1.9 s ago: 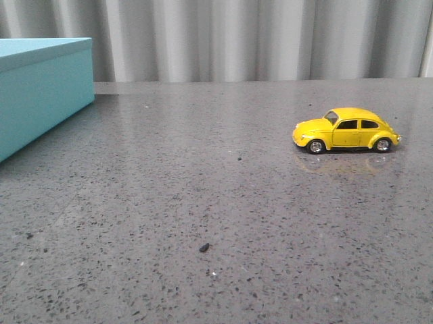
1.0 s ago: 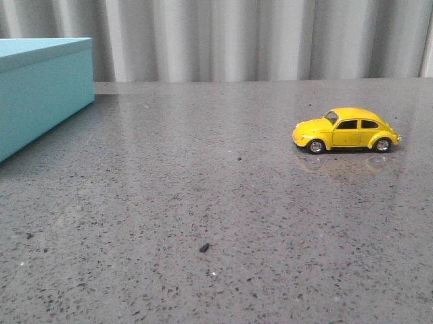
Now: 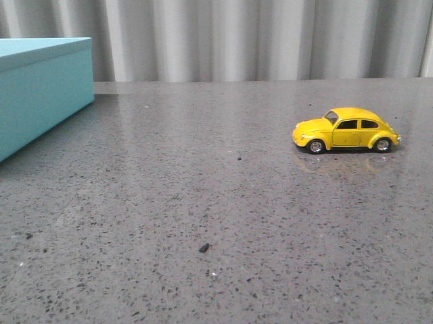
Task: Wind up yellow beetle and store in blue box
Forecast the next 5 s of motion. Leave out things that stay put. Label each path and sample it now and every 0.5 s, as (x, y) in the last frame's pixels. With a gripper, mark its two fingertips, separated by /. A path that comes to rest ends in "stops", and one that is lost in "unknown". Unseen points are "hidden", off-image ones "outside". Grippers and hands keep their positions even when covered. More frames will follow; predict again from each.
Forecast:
robot's right gripper: outside outside outside outside outside outside outside outside outside (348, 61)/(348, 61) (335, 87)/(335, 87)

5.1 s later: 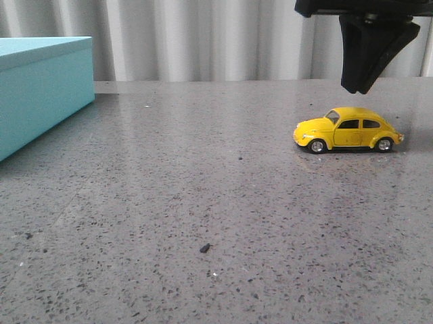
yellow toy beetle car: (347, 130) (347, 130) (343, 131) (346, 131) (405, 127) (432, 126) (363, 129) (243, 137) (203, 140) (195, 140) (195, 140)
robot's right gripper: (334, 88)/(334, 88) (329, 104)/(329, 104) (328, 107)/(328, 107) (331, 107)/(331, 107) (379, 108)/(379, 108) (415, 103)/(415, 103) (406, 24)/(406, 24) (390, 22)/(390, 22) outside outside outside

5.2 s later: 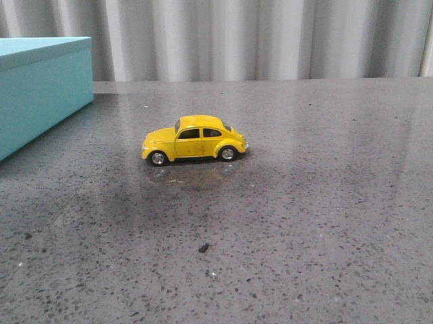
robot's left gripper: outside (170, 46)/(179, 66) (188, 87)/(195, 111) (196, 120)/(202, 146) (203, 117)/(210, 142) (201, 121)/(206, 140) (203, 118)/(207, 132) (197, 58)/(201, 70) outside/(114, 1) outside outside/(2, 87)

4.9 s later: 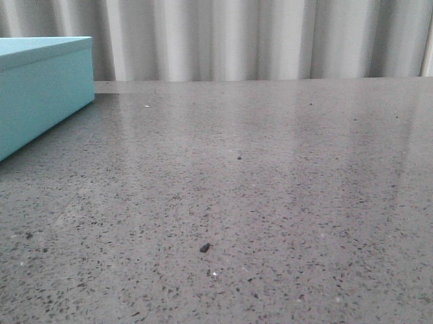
robot's left gripper: outside (1, 104)/(19, 105) outside/(11, 79) outside outside outside outside outside outside outside outside

